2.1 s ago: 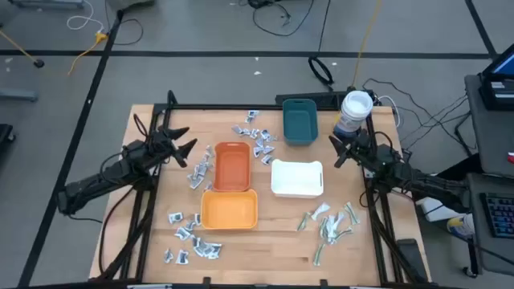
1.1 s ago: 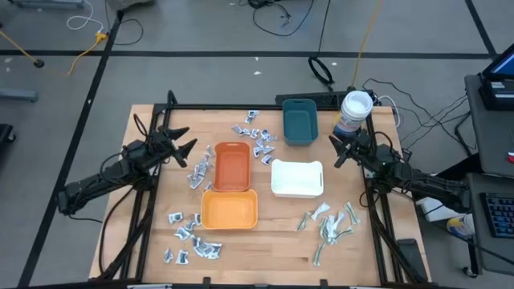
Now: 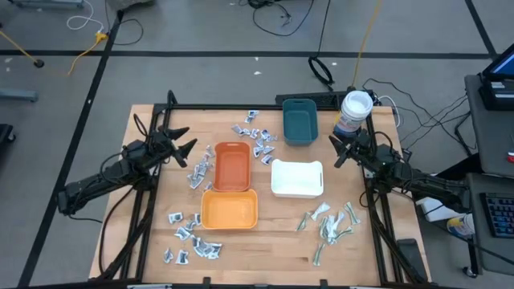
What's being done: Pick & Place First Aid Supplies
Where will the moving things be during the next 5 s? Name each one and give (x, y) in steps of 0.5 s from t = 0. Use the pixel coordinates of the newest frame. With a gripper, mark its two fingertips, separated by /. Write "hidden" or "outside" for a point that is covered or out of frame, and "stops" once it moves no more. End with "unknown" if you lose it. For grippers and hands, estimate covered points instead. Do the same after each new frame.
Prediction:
robot's right gripper: (330, 137)/(333, 133) (330, 137)/(333, 133) (330, 137)/(333, 133) (337, 128)/(341, 124) (326, 131)/(332, 128) (333, 150)/(341, 148) (341, 170)/(349, 166) (352, 204)/(353, 194) (366, 227)/(363, 216) (352, 241)/(349, 230) (348, 237)/(346, 228)

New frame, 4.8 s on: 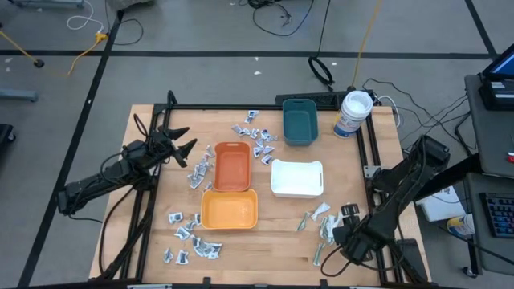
long green-white packet: hidden hidden hidden hidden hidden hidden (309, 178) (300, 179) (296, 181) stops
robot's right gripper: (349, 238)/(346, 229) (346, 237)/(344, 229) (345, 236)/(344, 235) (350, 244)/(350, 244) (351, 243)/(351, 242) (325, 210)/(325, 210) (311, 177)/(311, 177) (297, 176)/(297, 176) (297, 178)/(299, 171) (306, 182)/(306, 170) (302, 185)/(298, 173)

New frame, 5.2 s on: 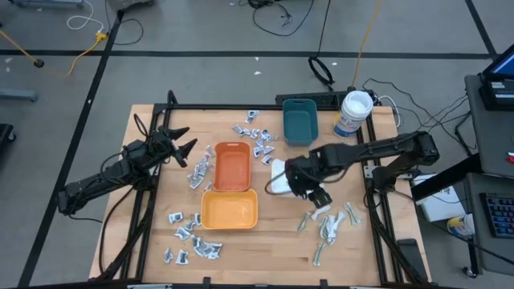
long green-white packet: (304, 222) (304, 222) hidden hidden hidden hidden hidden hidden hidden (293, 175) (293, 174)
robot's right gripper: (304, 194)/(297, 183) (309, 210)/(298, 201) (306, 219)/(296, 210) (306, 221)/(297, 213) (303, 217)/(302, 217) (301, 216)/(301, 216) (305, 203)/(305, 203) (302, 180)/(302, 180) (300, 173)/(300, 173) (295, 175)/(295, 174) (293, 177)/(298, 169)

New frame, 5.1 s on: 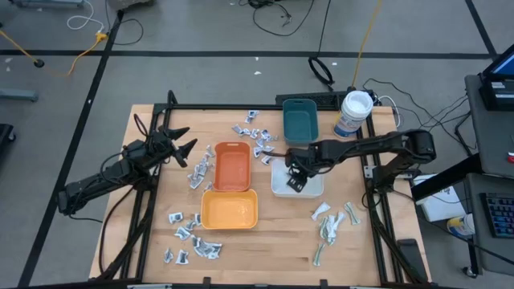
long green-white packet: (352, 214) (352, 214) (352, 214) (352, 214) (352, 214) (352, 214) (353, 212) (355, 207) (357, 203) (339, 189) (310, 178)
robot's right gripper: (295, 177)/(300, 169) (301, 172)/(310, 167) (311, 181)/(321, 178) (332, 193)/(341, 188) (344, 198)/(353, 194) (345, 209)/(354, 204) (346, 213)/(353, 209) (350, 212)/(350, 212) (352, 200)/(353, 200) (339, 186)/(339, 186) (308, 174)/(308, 174)

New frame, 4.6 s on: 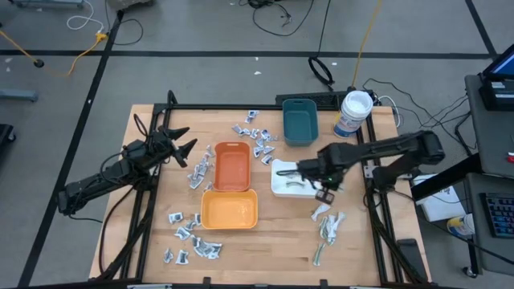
long green-white packet: (333, 185) (304, 177) (297, 179) stops
robot's right gripper: (331, 182)/(331, 182) (304, 175)/(304, 175) (296, 175)/(296, 175) (295, 179)/(296, 173) (294, 178)/(296, 167) (298, 189)/(298, 178) (328, 213)/(324, 201) (345, 223)/(339, 213) (344, 224)/(338, 213) (340, 223)/(337, 218) (342, 219)/(342, 219)

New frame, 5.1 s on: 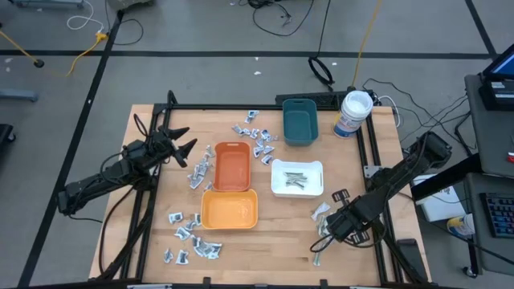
long green-white packet: hidden hidden hidden (296, 179) (289, 184) stops
robot's right gripper: (344, 218)/(344, 218) (343, 218)/(343, 217) (319, 195)/(319, 195) (302, 177)/(302, 176) (292, 179)/(292, 179) (291, 180)/(291, 175) (291, 177)/(293, 166) (290, 178)/(298, 172) (298, 210)/(309, 208) (312, 246)/(324, 245) (307, 254)/(319, 253)

